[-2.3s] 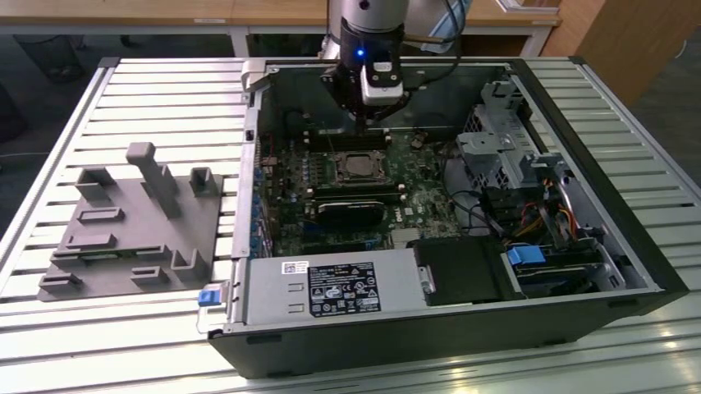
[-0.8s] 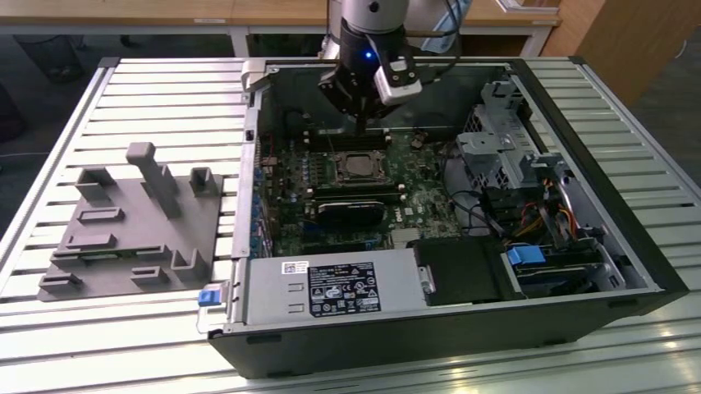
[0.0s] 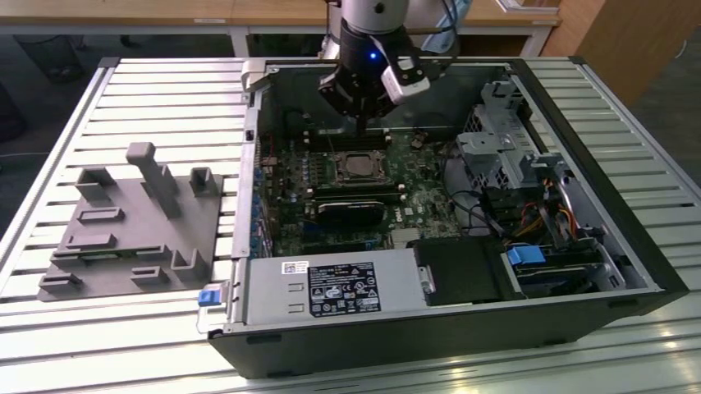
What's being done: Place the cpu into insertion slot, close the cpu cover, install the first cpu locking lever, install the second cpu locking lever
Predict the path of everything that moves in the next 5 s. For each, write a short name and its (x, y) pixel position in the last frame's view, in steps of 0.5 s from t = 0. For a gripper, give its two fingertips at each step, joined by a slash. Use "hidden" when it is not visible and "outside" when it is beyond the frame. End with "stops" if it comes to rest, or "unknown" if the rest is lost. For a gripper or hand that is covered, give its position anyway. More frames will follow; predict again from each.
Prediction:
gripper: (360, 145)/(359, 145) (360, 145)/(359, 145) (353, 146)/(352, 146) (341, 147)/(341, 147) (333, 149)/(332, 149) (324, 151)/(324, 151) (321, 150)/(321, 150) (319, 147)/(319, 147) (319, 142)/(318, 142) (323, 141)/(322, 141) (332, 141)/(332, 141)

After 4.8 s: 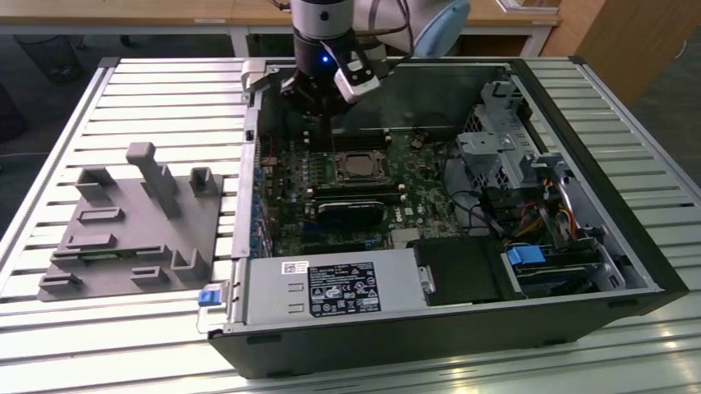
metal cpu locking lever: (333, 140) (339, 141) (345, 143) (350, 144) stops
gripper: (328, 141)/(328, 141) (339, 140)/(339, 140) (347, 140)/(347, 140) (348, 142)/(347, 142) (351, 144)/(351, 144) (354, 146)/(354, 146) (355, 147)/(354, 147) (356, 147)/(355, 147) (358, 147)/(357, 147) stops

